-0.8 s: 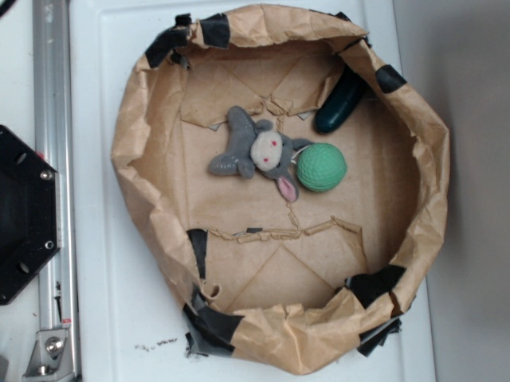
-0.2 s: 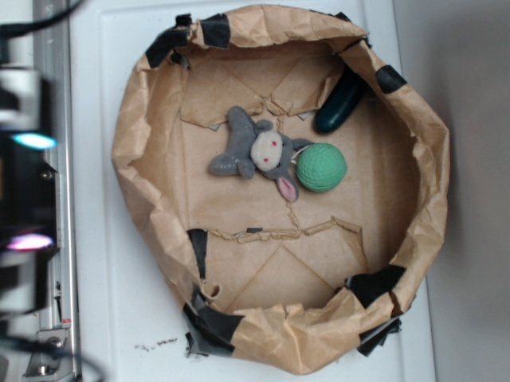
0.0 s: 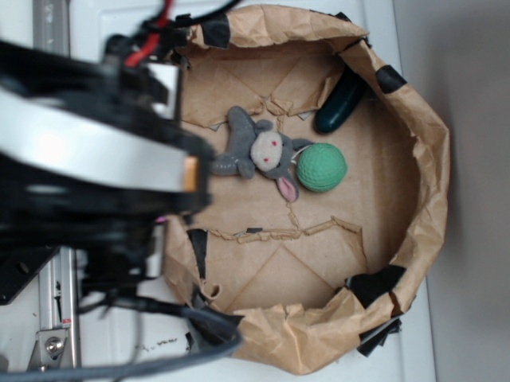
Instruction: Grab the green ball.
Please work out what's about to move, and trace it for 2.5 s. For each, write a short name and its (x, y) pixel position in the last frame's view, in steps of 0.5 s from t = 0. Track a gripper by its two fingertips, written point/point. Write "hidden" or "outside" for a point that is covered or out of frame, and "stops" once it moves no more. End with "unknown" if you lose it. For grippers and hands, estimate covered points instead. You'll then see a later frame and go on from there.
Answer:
green ball: (321, 167) (321, 167) (321, 167) hidden (331, 185) hidden
dark green toy cucumber: (342, 99) (342, 99) (348, 99) (363, 105) (363, 103) hidden
black robot gripper: (166, 124)/(161, 218) (259, 119)/(245, 208) (322, 126)/(299, 202) (328, 151)/(309, 198) (335, 159)/(315, 209) (339, 172)/(320, 237)

